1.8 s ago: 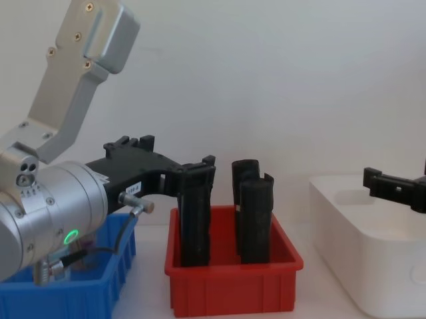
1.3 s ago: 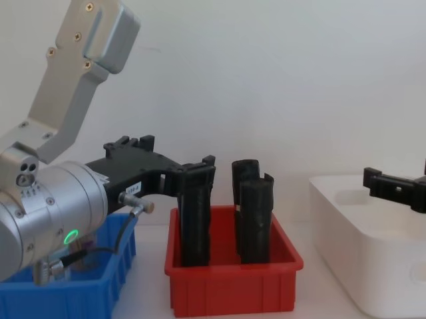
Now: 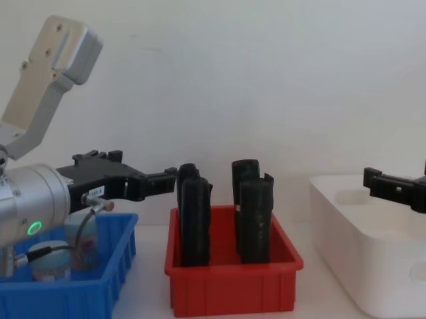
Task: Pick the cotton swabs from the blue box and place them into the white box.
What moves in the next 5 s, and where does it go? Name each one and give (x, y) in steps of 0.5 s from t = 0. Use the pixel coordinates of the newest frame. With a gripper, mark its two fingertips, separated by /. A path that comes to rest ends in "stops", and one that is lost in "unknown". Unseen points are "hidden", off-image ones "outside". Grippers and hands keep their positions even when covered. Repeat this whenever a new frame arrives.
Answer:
clear swab jar with blue lid: (52, 270) (52, 270) (52, 270) (52, 270) (52, 270) (54, 267) (56, 251) (74, 219) (114, 189) (155, 170) (175, 163)
left gripper: (172, 176)/(116, 158) (129, 193)/(76, 180) (100, 220)/(47, 210) (83, 239)/(31, 229) (78, 251)/(30, 242) (74, 251)/(35, 246) (74, 234)/(37, 229) (94, 196)/(58, 190) (134, 164)/(99, 159) (174, 142)/(142, 139) (194, 133)/(160, 130)
right gripper: (369, 177)/(425, 167) (369, 177)/(425, 167) (369, 177)/(425, 167) (369, 177)/(425, 167) (369, 177)/(425, 167) (369, 177)/(425, 167) (369, 177)/(425, 167) (369, 177)/(425, 167) (369, 177)/(425, 167) (369, 177)/(425, 167) (348, 180)/(405, 167)

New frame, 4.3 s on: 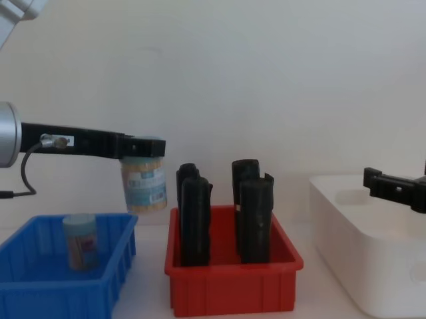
clear swab jar with blue lid: (143, 175) (173, 163) (178, 163) (182, 162) (184, 161) (184, 161) (184, 161) (186, 158) (184, 157) (184, 159) (214, 160)
left gripper: (162, 148)/(130, 144) (192, 134)/(158, 131) (198, 131)/(163, 129) (203, 129)/(168, 126) (205, 128)/(170, 126) (206, 128)/(170, 126) (206, 128)/(170, 126) (205, 128)/(170, 126) (209, 128)/(160, 121) stops
right gripper: (369, 177)/(425, 167) (369, 177)/(425, 167) (318, 185)/(375, 166) (267, 194)/(323, 165) (224, 191)/(279, 161) (191, 182)/(246, 155) (174, 177)/(227, 155) (169, 174)/(211, 159) (165, 172)/(205, 160) (165, 175)/(206, 161) (192, 177)/(234, 164)

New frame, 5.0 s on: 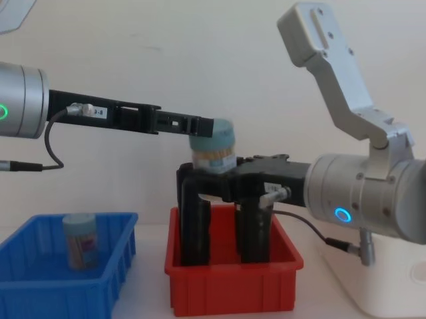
clear swab jar with blue lid: (214, 160) (286, 158) (362, 163) (383, 188) (402, 243) hidden hidden hidden hidden hidden hidden
left gripper: (210, 128)/(157, 120) (210, 128)/(157, 120) (210, 128)/(157, 120) (210, 128)/(157, 120) (210, 128)/(157, 120) (210, 128)/(157, 120) (211, 136)/(159, 126) (211, 148)/(161, 134) (212, 157)/(161, 141) (212, 163)/(155, 143) (210, 163)/(149, 143)
right gripper: (192, 177)/(234, 164) (263, 175)/(308, 163) (341, 179)/(385, 171) (364, 201)/(405, 194) (368, 213)/(414, 204) (369, 199)/(420, 189) (372, 187)/(424, 176) (372, 183)/(425, 173) (372, 180)/(425, 170) (370, 178)/(425, 168) (369, 176)/(425, 167)

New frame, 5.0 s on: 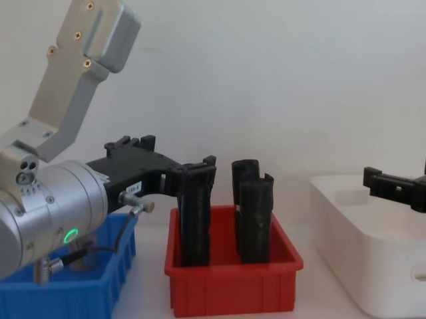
black roll of trash bags: (256, 233) (256, 233) (256, 233) (256, 233) (256, 233) (256, 233) (256, 229) (259, 211) (261, 193) (284, 151) (335, 137)
right gripper: (369, 176)/(425, 167) (367, 178)/(425, 168) (351, 183)/(406, 171) (311, 192)/(359, 178) (272, 202)/(316, 185) (249, 207)/(289, 191) (236, 207)/(273, 194) (240, 187)/(276, 177) (245, 168)/(279, 161) (269, 123)/(306, 119) (319, 109)/(358, 105)

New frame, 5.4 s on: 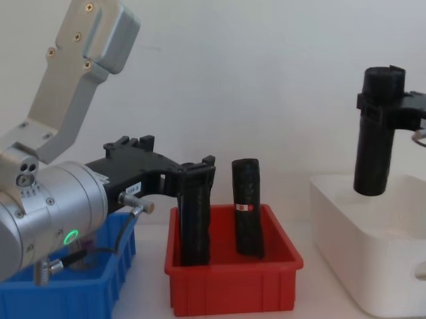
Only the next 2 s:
black roll of trash bags: (377, 131) (401, 229) (405, 244) (397, 249) (389, 249)
right gripper: (361, 102)/(402, 99) (383, 119)/(423, 112) (383, 126)/(425, 121) (383, 129)/(425, 125) (383, 130)/(425, 125)

